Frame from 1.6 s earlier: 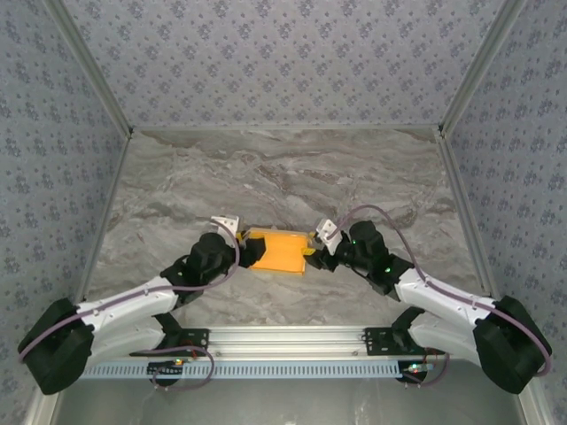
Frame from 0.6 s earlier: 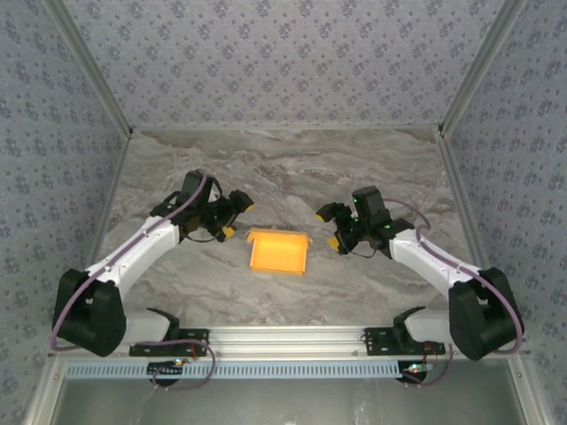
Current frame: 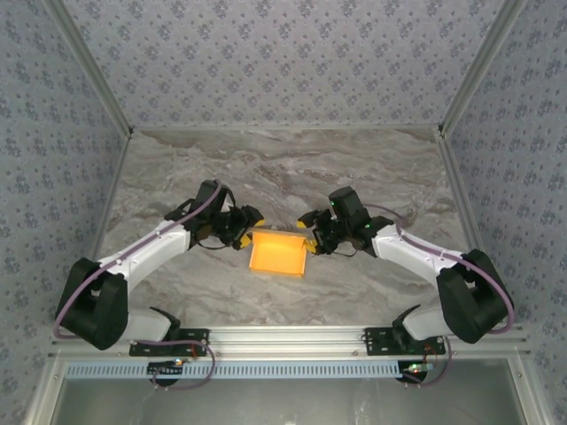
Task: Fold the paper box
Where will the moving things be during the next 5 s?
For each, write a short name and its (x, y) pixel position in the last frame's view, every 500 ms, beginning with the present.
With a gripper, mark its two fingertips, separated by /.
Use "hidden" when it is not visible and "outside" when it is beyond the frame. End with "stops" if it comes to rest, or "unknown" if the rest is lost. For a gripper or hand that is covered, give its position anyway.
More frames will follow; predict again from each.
orange paper box: (279, 252) (278, 256) (276, 258) (276, 257) (278, 256) (278, 251) (275, 246) (272, 240) (275, 236) (278, 232) (281, 228)
robot's left gripper: (253, 238)/(263, 223) (252, 248)/(261, 237) (246, 255)/(254, 247) (239, 251)/(252, 243) (249, 247)/(255, 244) (250, 243)/(254, 240) (245, 240)/(248, 237) (244, 238)/(246, 236) (244, 238)/(246, 236) (242, 237)/(246, 233) (232, 229)/(247, 225)
robot's right gripper: (298, 226)/(305, 243) (300, 232)/(309, 249) (312, 234)/(327, 252) (299, 243)/(320, 249) (295, 245)/(310, 255) (292, 241)/(306, 253) (291, 238)/(304, 251) (290, 238)/(304, 251) (284, 230)/(297, 243) (282, 227)/(289, 236) (291, 221)/(297, 231)

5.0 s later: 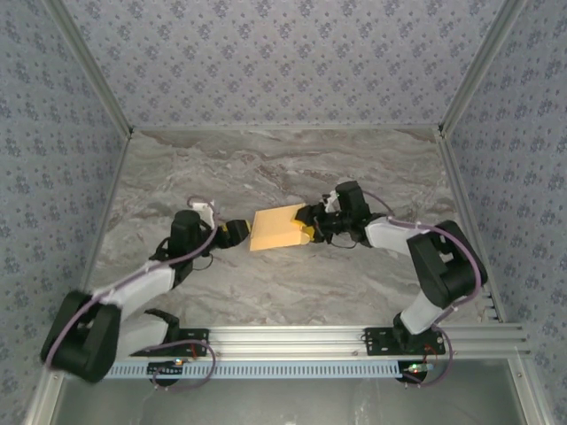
orange paper box: (281, 228) (288, 229) (296, 230) (301, 229) (303, 225) (290, 242) (290, 241) (289, 238) (287, 236) (288, 231) (290, 226)
robot's left gripper: (232, 228)/(248, 224) (256, 226)/(273, 255) (273, 231)/(281, 255) (282, 228)/(285, 241) (279, 225)/(282, 238) (267, 239)/(269, 251) (268, 235)/(270, 250) (269, 232)/(271, 244) (271, 230)/(272, 244) (260, 199)/(273, 229) (253, 202)/(268, 213)
robot's right gripper: (292, 221)/(297, 231) (309, 219)/(314, 231) (310, 225)/(316, 236) (311, 220)/(320, 240) (338, 199)/(354, 218) (326, 225)/(347, 210) (306, 255)/(314, 225) (306, 253)/(310, 222) (301, 243)/(301, 224) (303, 237)/(304, 222) (303, 232)/(306, 218)

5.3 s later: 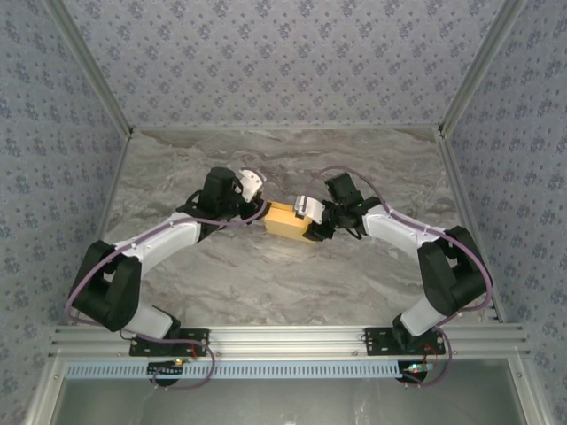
orange paper box: (291, 222) (291, 222) (291, 220) (291, 213) (293, 213) (293, 221) (290, 233) (289, 240) stops
robot's left gripper: (261, 195)/(269, 202) (264, 204)/(269, 211) (265, 208)/(265, 208) (268, 200)/(268, 200) (269, 201)/(276, 205) (248, 182)/(271, 199) (233, 212)/(253, 224) (249, 216)/(262, 230) (251, 217)/(264, 232) stops
robot's right gripper: (303, 231)/(307, 218) (304, 231)/(307, 219) (303, 229)/(307, 217) (302, 225)/(307, 213) (301, 224)/(307, 212) (304, 232)/(306, 220) (305, 243)/(304, 232) stops

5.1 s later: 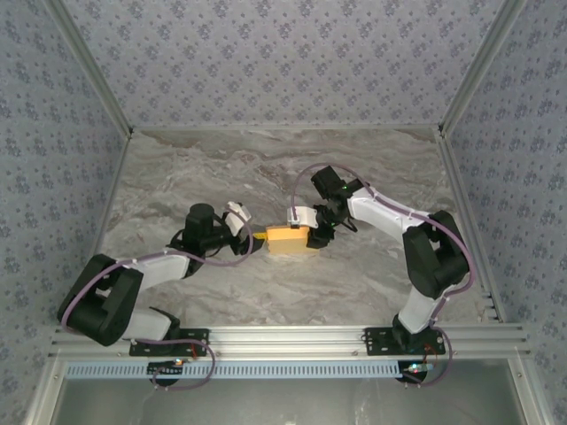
robot's left gripper: (256, 218)/(267, 235) (254, 211)/(268, 239) (274, 224)/(279, 245) (277, 234)/(281, 247) stops
robot's right gripper: (307, 244)/(306, 230) (307, 244)/(306, 230) (305, 246)/(303, 231) (309, 240)/(311, 216) (318, 224)/(325, 216) (317, 226)/(320, 222) (318, 225)/(320, 223) (316, 225)/(320, 222) (317, 224)/(319, 222) (317, 224)/(320, 222) (312, 224)/(314, 224)

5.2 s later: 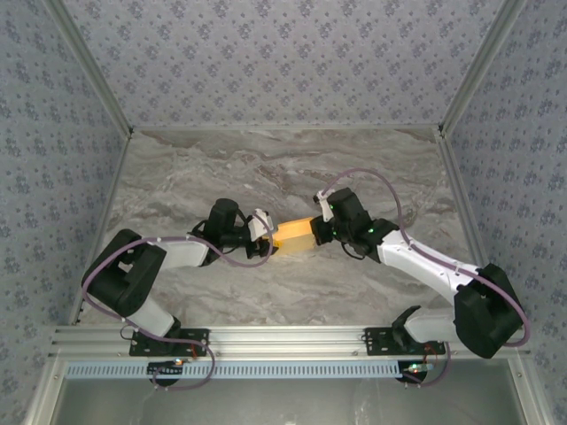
orange paper box: (295, 236) (295, 236) (295, 235) (294, 235) (294, 235) (292, 234) (290, 234) (284, 234) (284, 233) (289, 231) (292, 230)
robot's left gripper: (279, 232)/(282, 244) (279, 232)/(282, 243) (280, 231)/(282, 243) (279, 229)/(282, 242) (277, 227)/(281, 239) (278, 229)/(281, 240) (277, 225)/(281, 239) (264, 212)/(275, 230) (263, 222)/(273, 239) (274, 229)/(279, 242) (274, 228)/(280, 241)

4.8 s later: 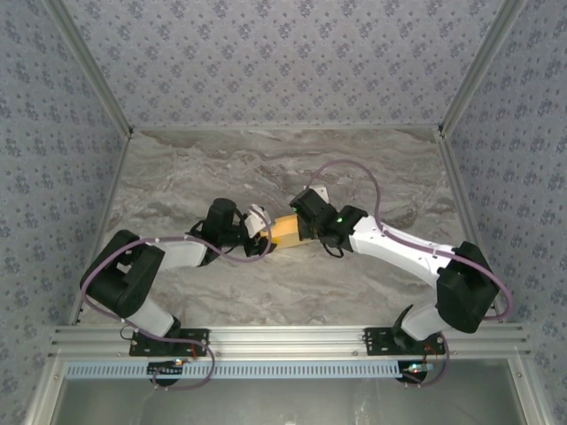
robot's left gripper: (273, 227)/(279, 240) (276, 228)/(281, 240) (273, 223)/(279, 236) (265, 221)/(275, 235) (230, 208)/(255, 220) (255, 217)/(265, 222) (257, 222)/(260, 224) stops

